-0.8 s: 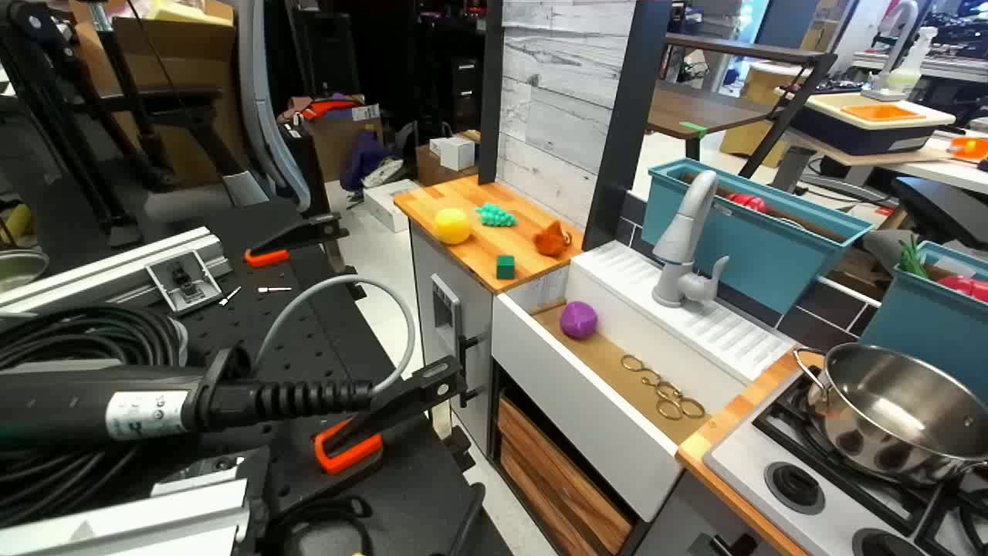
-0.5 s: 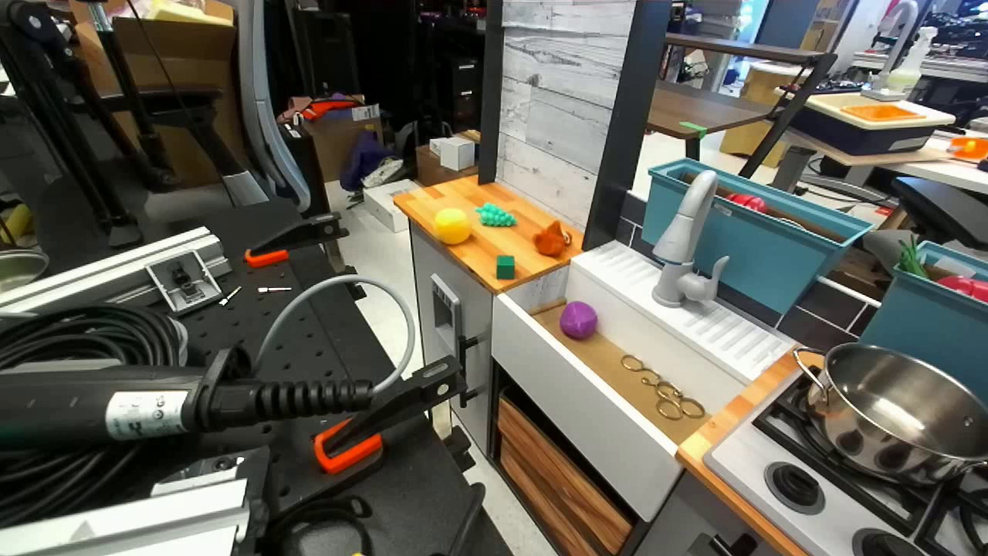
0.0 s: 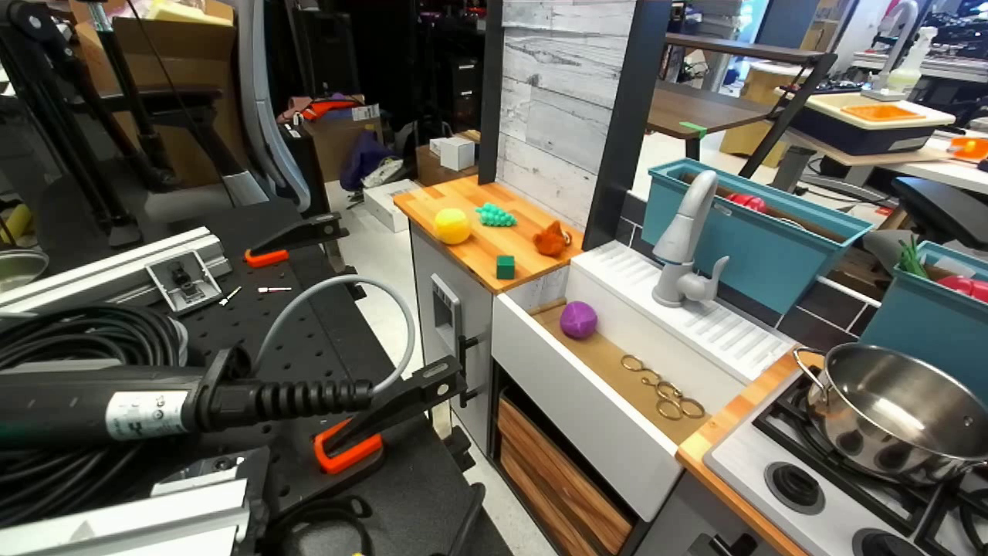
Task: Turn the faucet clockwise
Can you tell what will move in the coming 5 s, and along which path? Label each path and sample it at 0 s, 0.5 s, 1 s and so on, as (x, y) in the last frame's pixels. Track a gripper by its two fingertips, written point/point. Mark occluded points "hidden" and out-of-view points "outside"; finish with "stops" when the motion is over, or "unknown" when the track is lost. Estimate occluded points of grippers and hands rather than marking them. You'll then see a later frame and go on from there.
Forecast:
robot gripper: outside outside (499, 71)/(545, 110) (594, 178)/(637, 206) (635, 207)/(672, 234) (661, 226)/(692, 253) (645, 219)/(674, 246) (622, 205)/(646, 232) (619, 198)/(639, 224) (618, 192)/(636, 220) (555, 171)/(583, 206)

